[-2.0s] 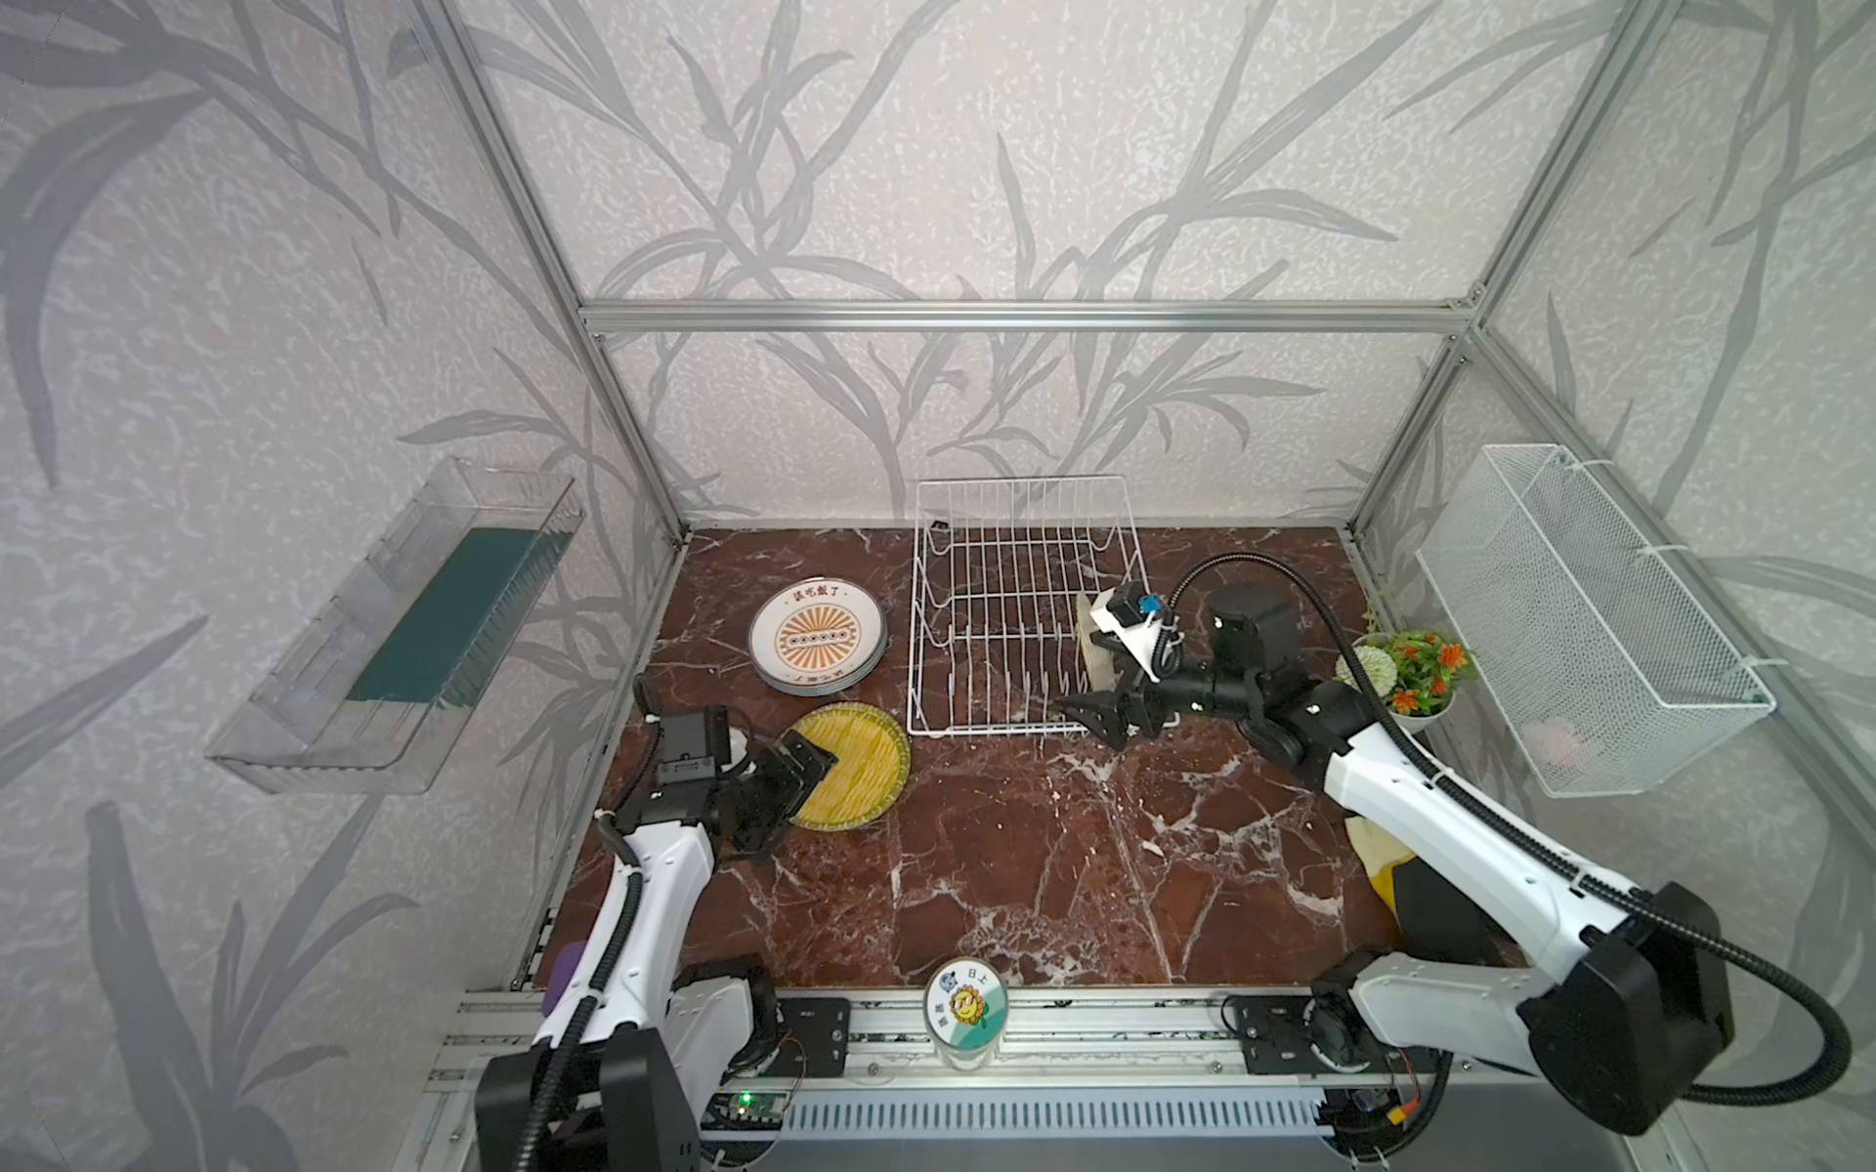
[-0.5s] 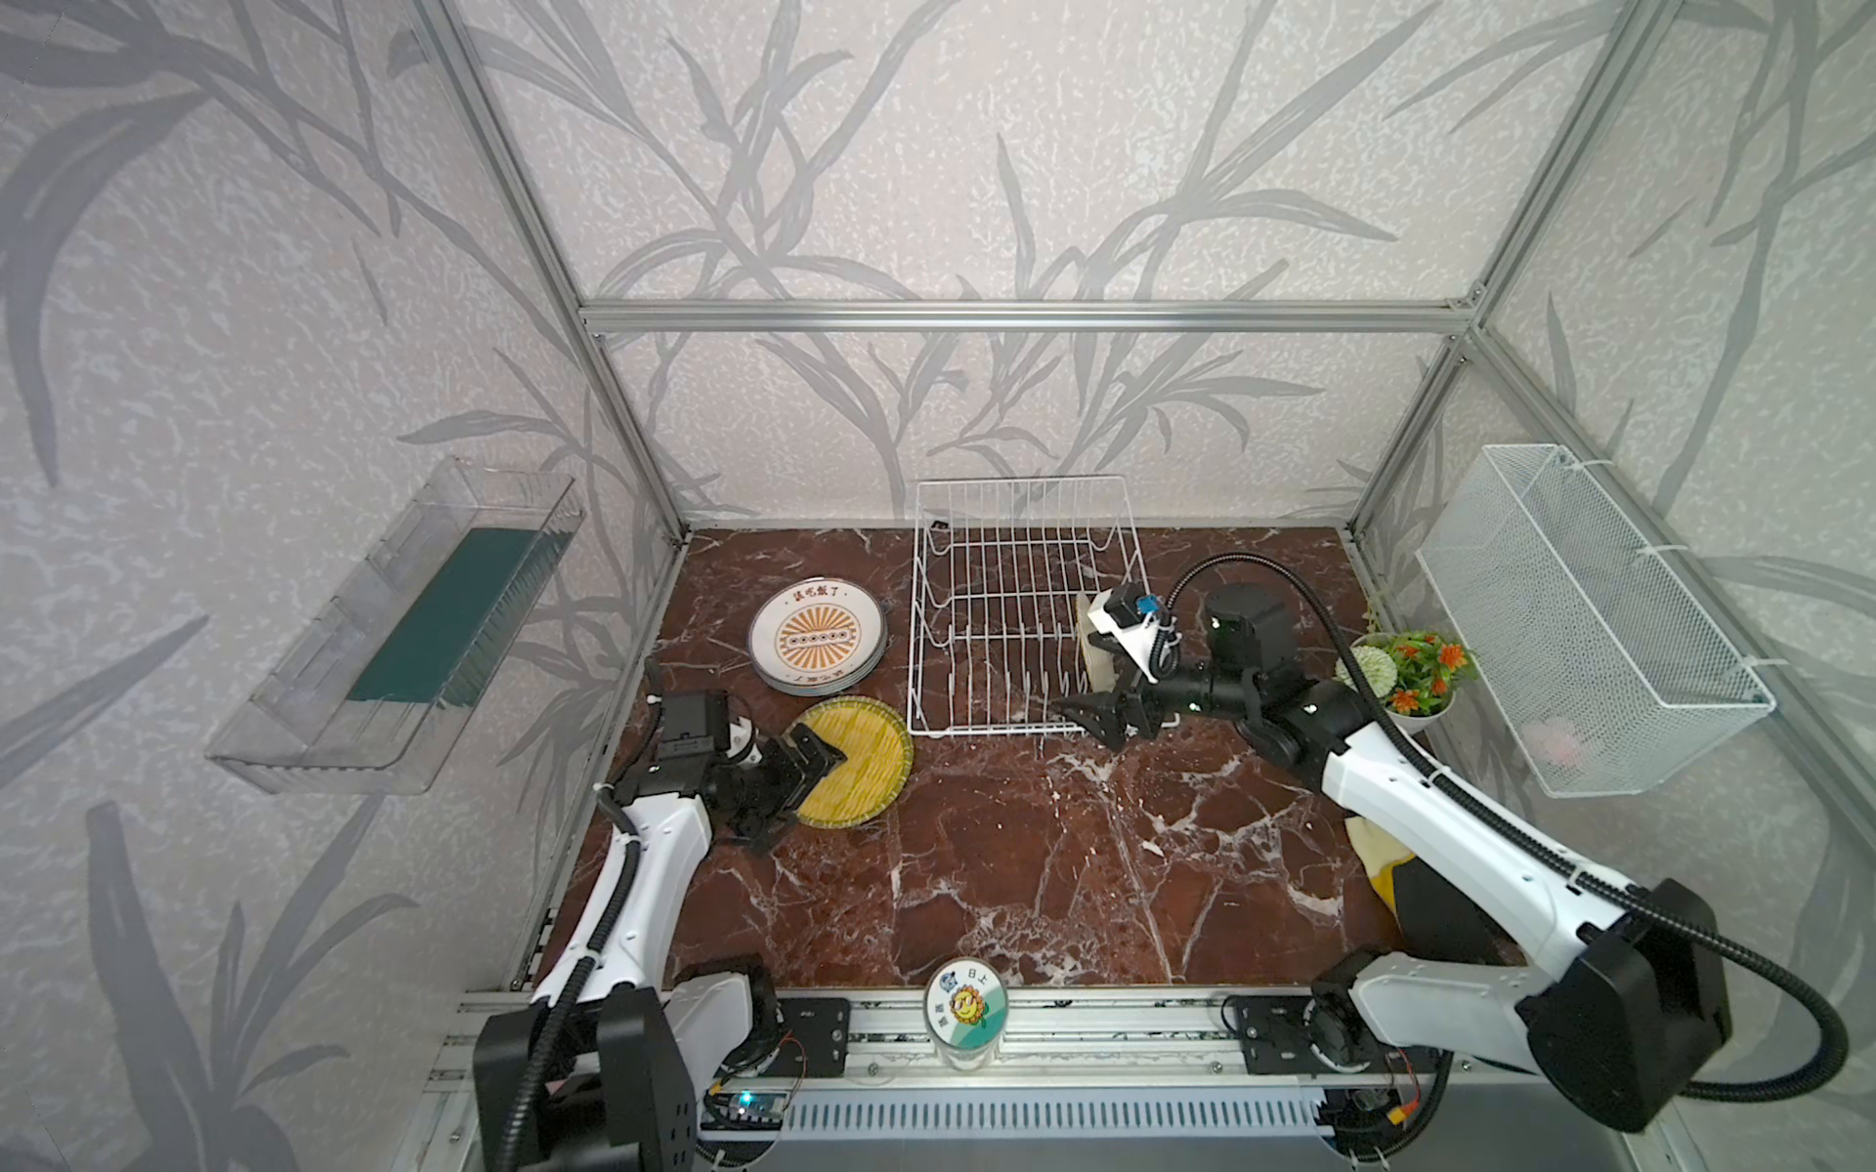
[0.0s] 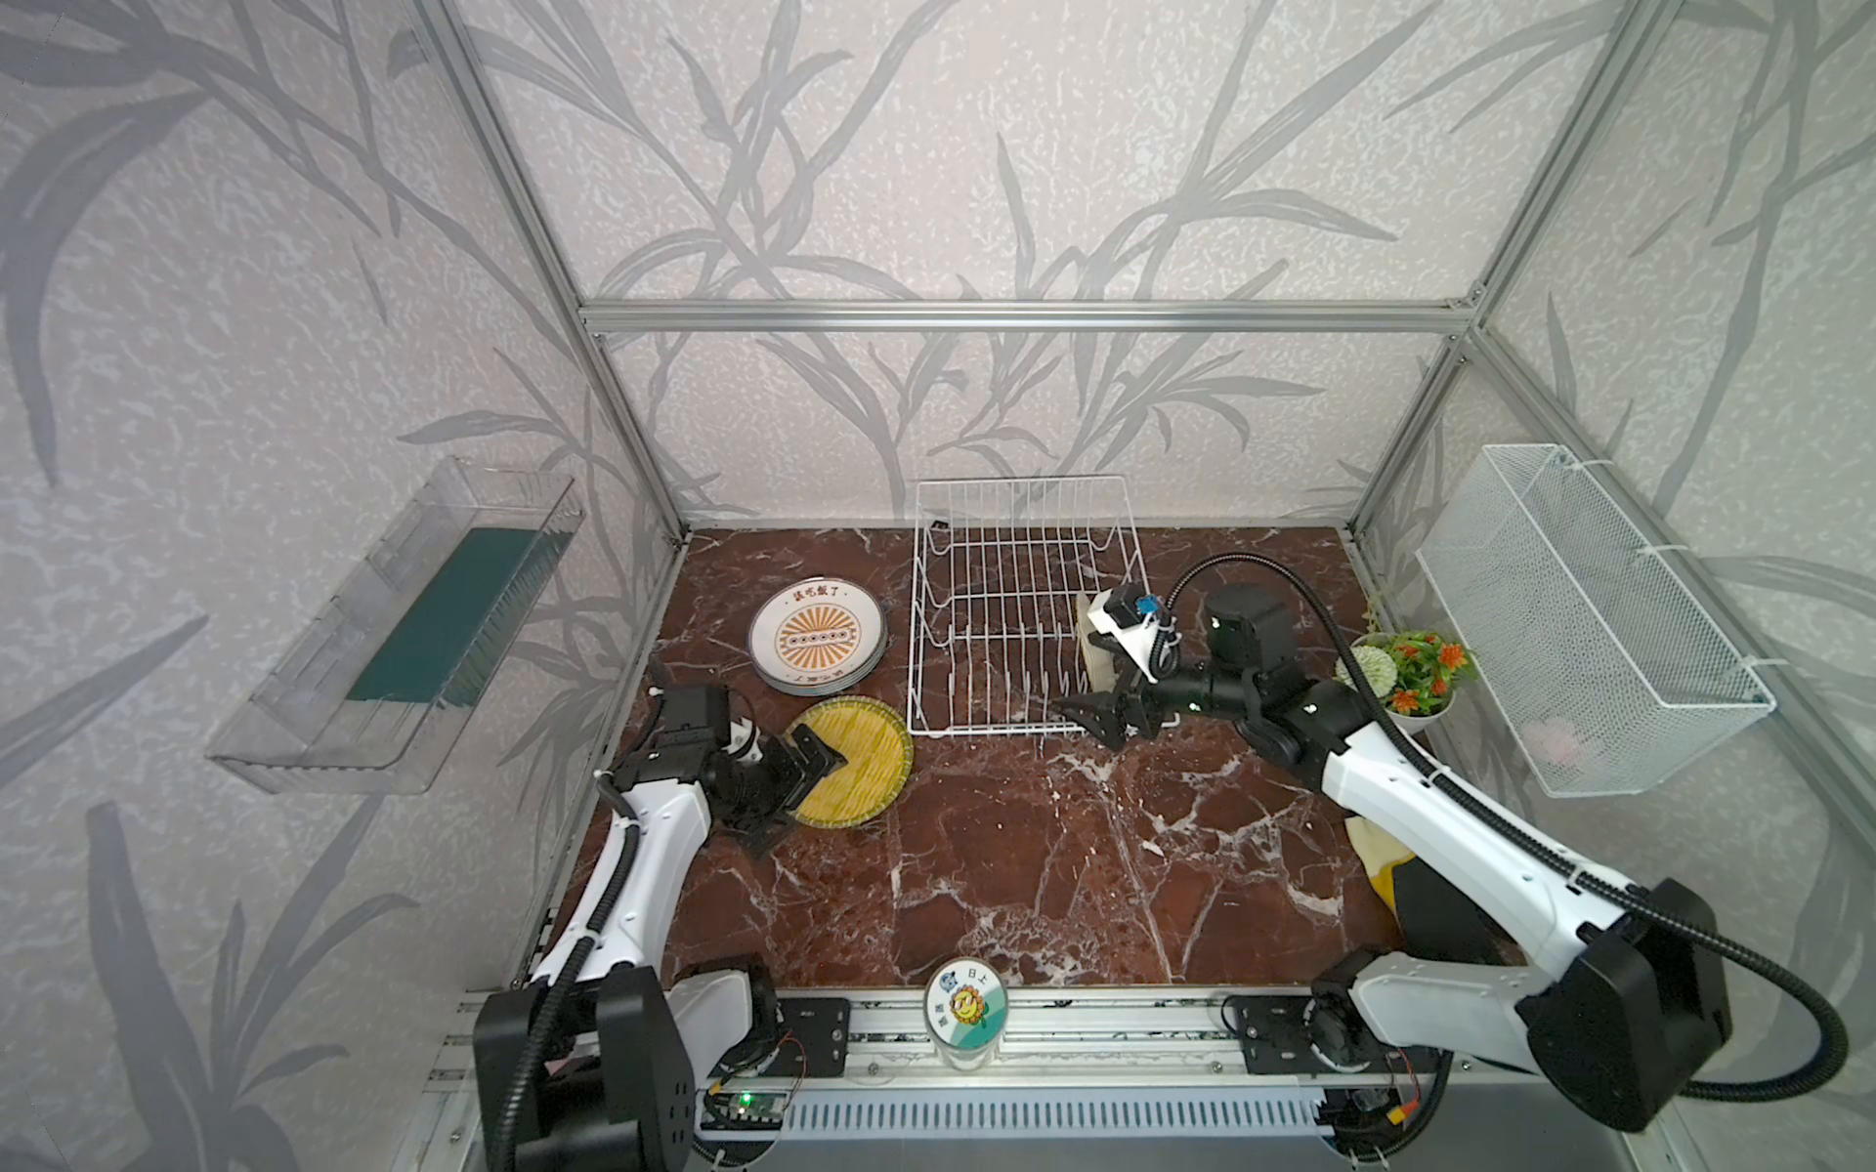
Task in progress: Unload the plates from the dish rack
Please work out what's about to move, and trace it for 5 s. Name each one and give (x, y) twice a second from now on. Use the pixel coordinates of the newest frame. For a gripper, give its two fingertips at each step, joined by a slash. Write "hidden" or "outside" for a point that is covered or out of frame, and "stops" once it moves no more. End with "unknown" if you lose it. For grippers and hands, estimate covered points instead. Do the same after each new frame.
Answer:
left gripper: (847, 756)/(818, 779) (847, 758)/(818, 779) (846, 754)/(818, 778) (845, 752)/(818, 775) (847, 750)/(818, 774) (838, 731)/(812, 754) (828, 676)/(808, 700) (901, 616)/(885, 641) (1029, 589)/(1013, 608) (1096, 605)/(1074, 619) (1102, 625)/(1077, 638)
right gripper: (1052, 700)/(1076, 715) (1052, 700)/(1076, 715) (1051, 700)/(1074, 715) (1049, 699)/(1073, 714) (1049, 697)/(1073, 712) (1056, 677)/(1078, 692) (1061, 637)/(1080, 656) (1070, 645)/(1090, 666) (1136, 660)/(1157, 683) (1178, 670)/(1199, 697) (1178, 674)/(1199, 701)

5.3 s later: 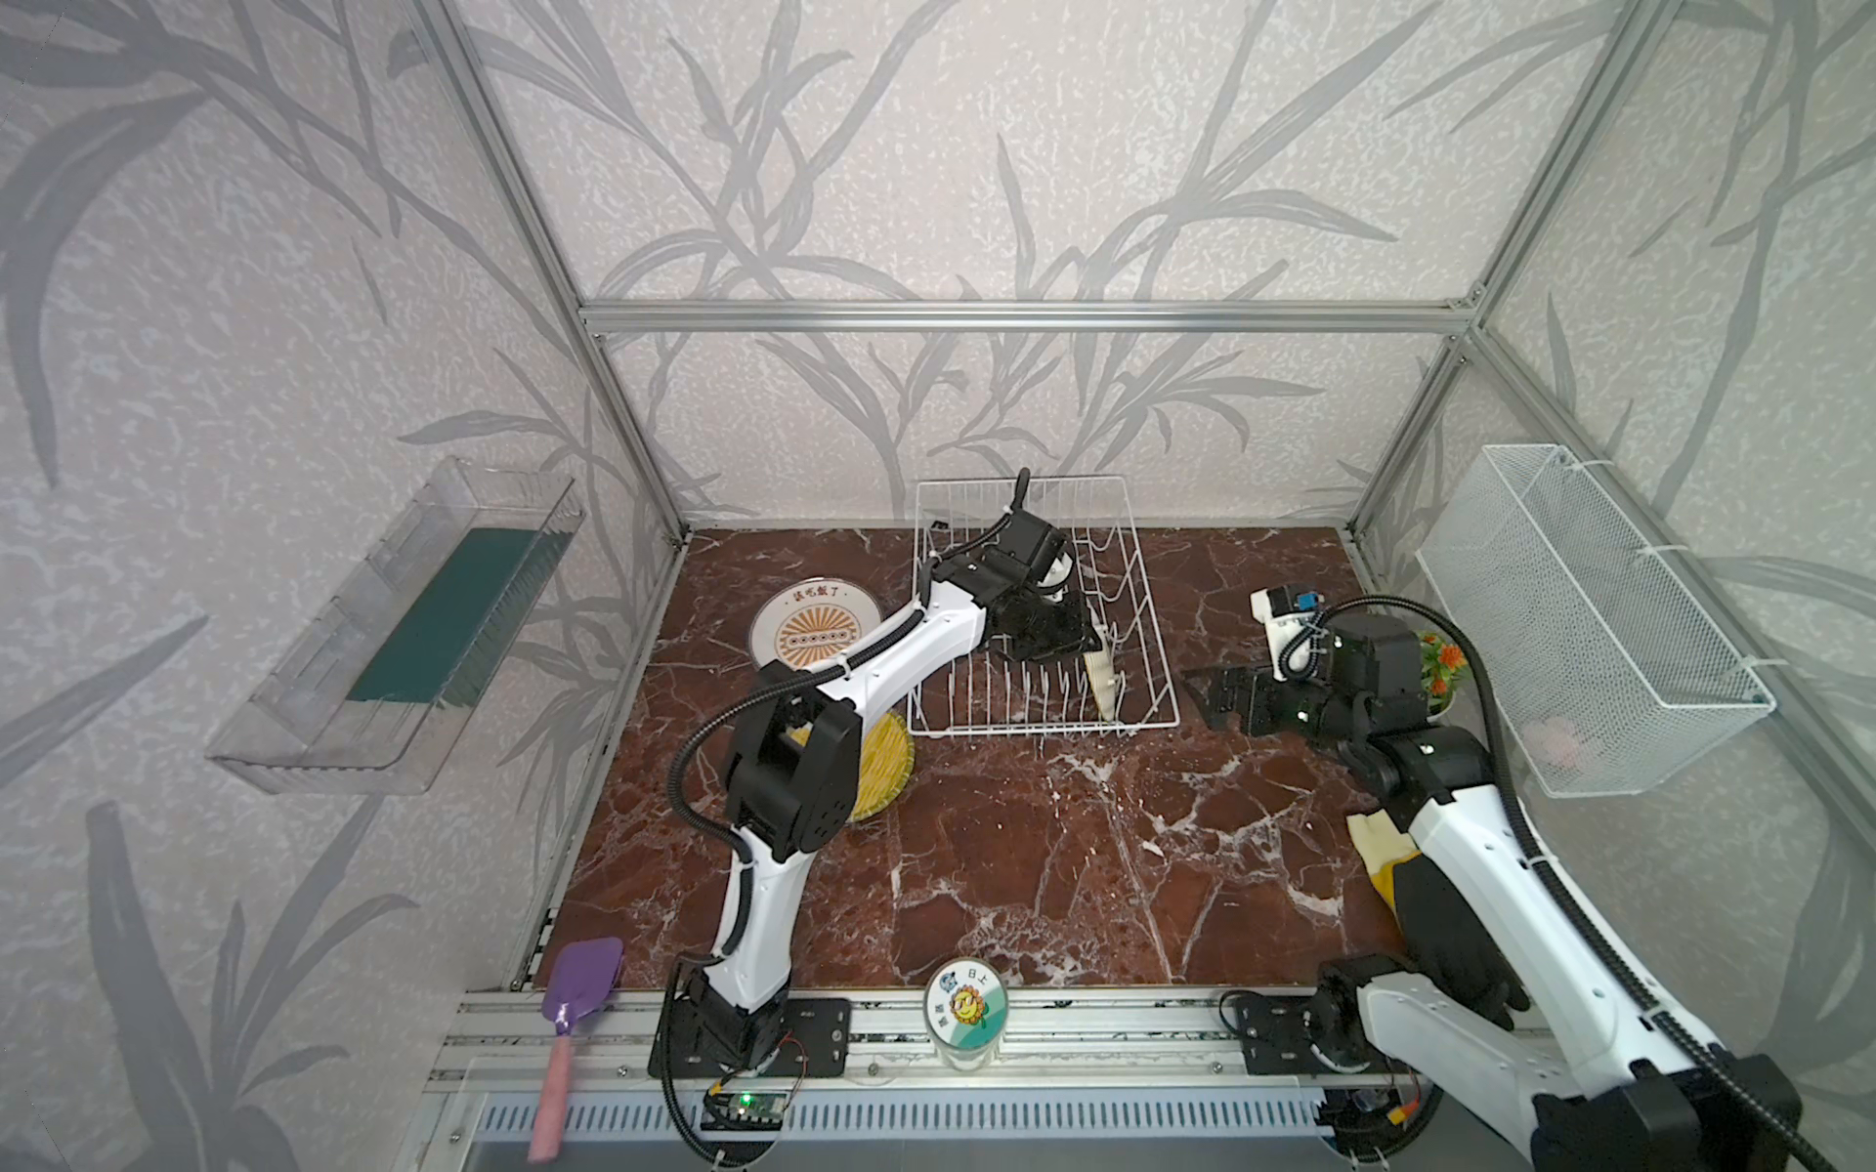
orange woven plate: (1093, 653) (1097, 653) (1100, 653) (1102, 653) (1102, 653) (1105, 648) (1102, 635) (1095, 614) (1075, 594) (1054, 573) (1045, 567)
left gripper: (1105, 639)/(1079, 650) (1106, 639)/(1084, 649) (1107, 639)/(1090, 648) (1108, 639)/(1093, 648) (1108, 639)/(1093, 648) (1110, 628)/(1096, 637) (1107, 618)/(1093, 626) (1101, 601)/(1086, 607) (1079, 591)/(1066, 592) (1058, 580)/(1045, 577) (1044, 583)/(1032, 576)
right gripper: (1178, 677)/(1199, 703) (1176, 677)/(1197, 703) (1174, 677)/(1194, 703) (1172, 677)/(1193, 703) (1172, 677)/(1193, 703) (1172, 677)/(1193, 703) (1173, 677)/(1194, 703) (1174, 671)/(1194, 697) (1166, 640)/(1183, 667) (1158, 610)/(1172, 637) (1134, 580)/(1146, 604)

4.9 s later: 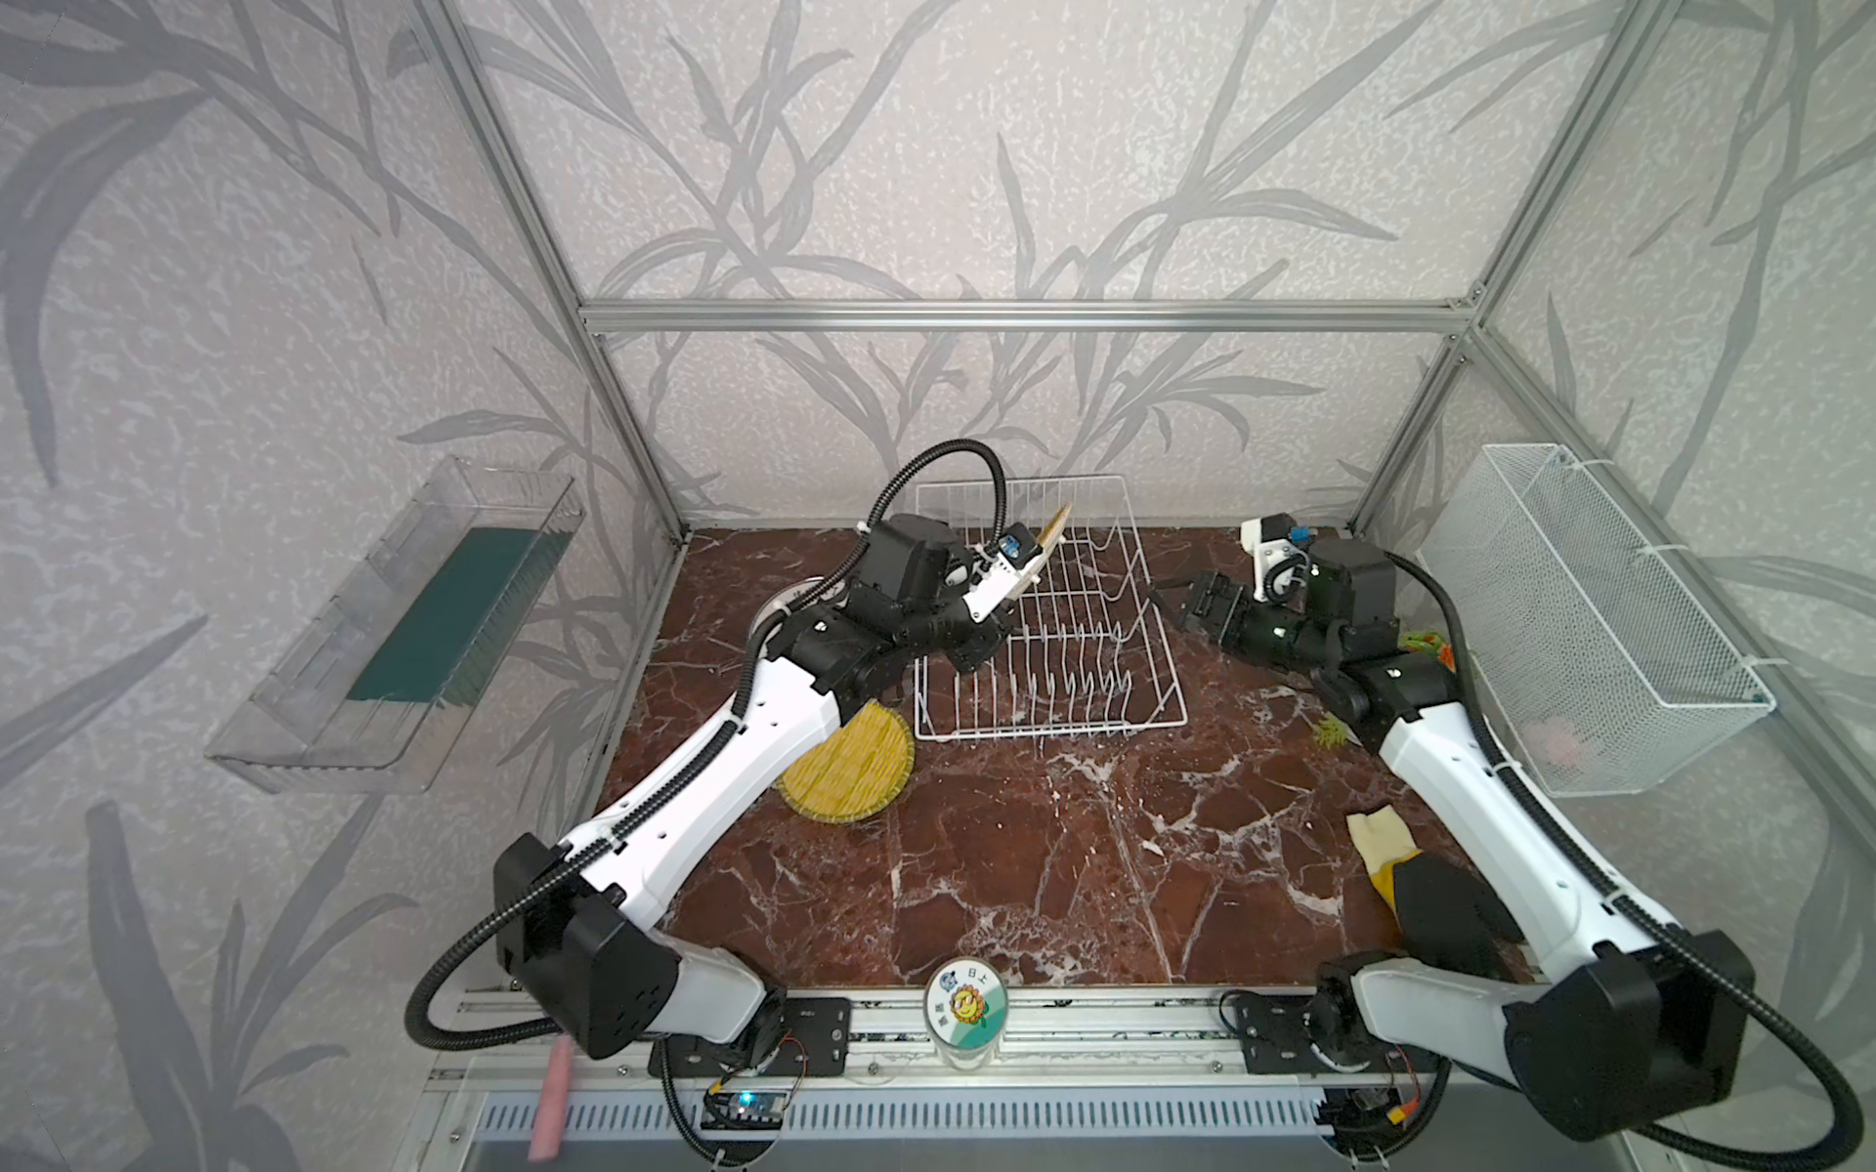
orange woven plate: (1038, 557) (1054, 616) (1052, 640) (1049, 628) (1047, 626) (1046, 622) (1056, 628) (1067, 636) (1054, 644) (965, 644) (839, 692)
left gripper: (1041, 571)/(1029, 565) (1031, 630)/(1026, 633) (1015, 659)/(1015, 670) (1011, 653)/(1011, 665) (1011, 653)/(1011, 665) (1007, 649)/(1007, 660) (1012, 645)/(1012, 655) (1020, 642)/(1020, 650) (1016, 640)/(1016, 649) (930, 652)/(929, 661) (817, 717)/(814, 726)
right gripper: (1152, 586)/(1164, 612) (1101, 573)/(1113, 597) (1089, 582)/(1104, 607) (1088, 591)/(1105, 612) (1078, 606)/(1091, 619) (1081, 602)/(1090, 614) (1091, 601)/(1096, 611) (1102, 601)/(1102, 609) (1085, 609)/(1086, 619) (1105, 614)/(1115, 635) (1128, 627)/(1144, 654)

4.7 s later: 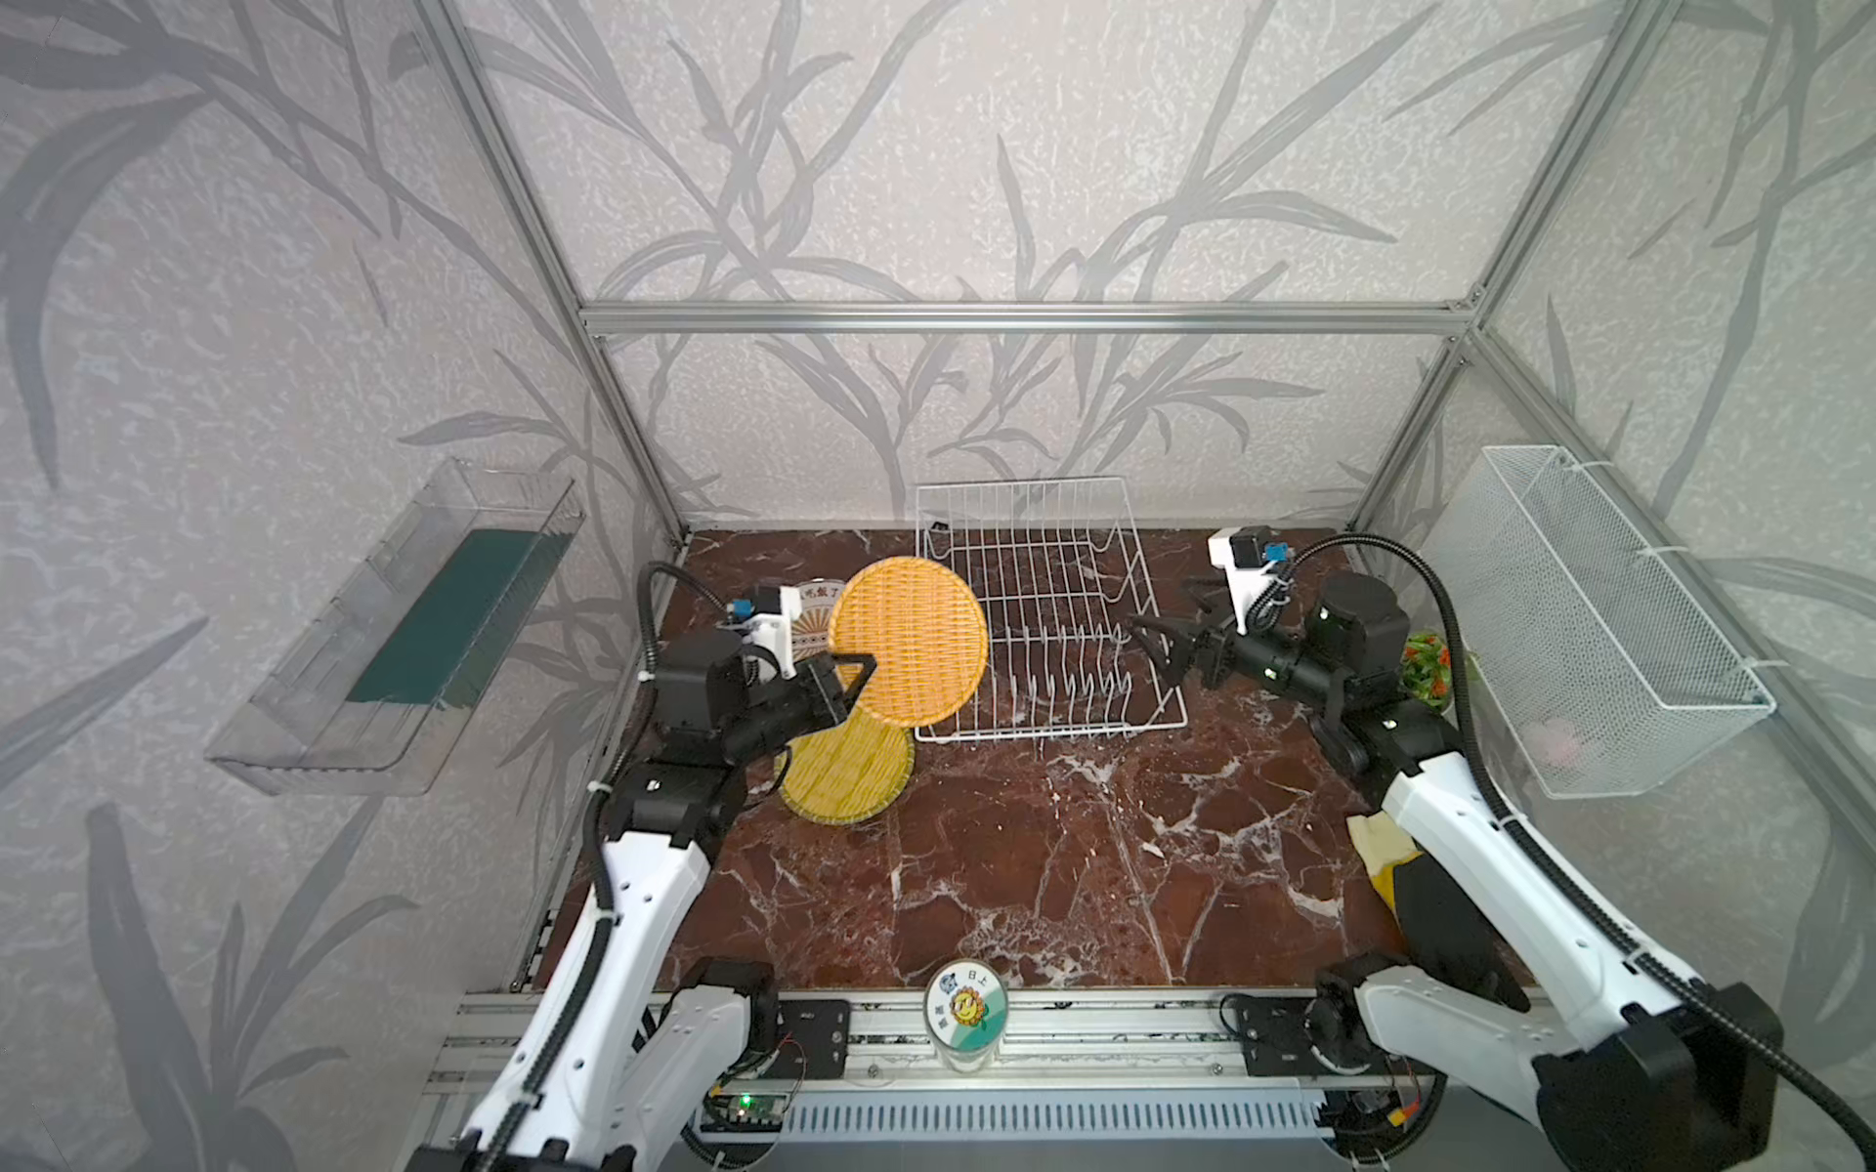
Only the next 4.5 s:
orange woven plate: (909, 642) (825, 709) (829, 729) (837, 740) (843, 748) stops
left gripper: (876, 659)/(873, 668) (805, 734)/(802, 743) (811, 750)/(808, 759) (819, 758)/(814, 766) (828, 761)/(822, 770) (825, 745)/(810, 773) (779, 692)/(785, 731) (778, 681)/(790, 721) (791, 684)/(802, 721) (803, 686)/(815, 721)
right gripper: (1123, 615)/(1137, 642) (1129, 630)/(1146, 657) (1129, 632)/(1146, 659) (1129, 633)/(1146, 659) (1129, 633)/(1146, 659) (1129, 633)/(1146, 659) (1147, 628)/(1163, 657) (1167, 645)/(1178, 676) (1186, 667)/(1193, 700) (1205, 689)/(1208, 724)

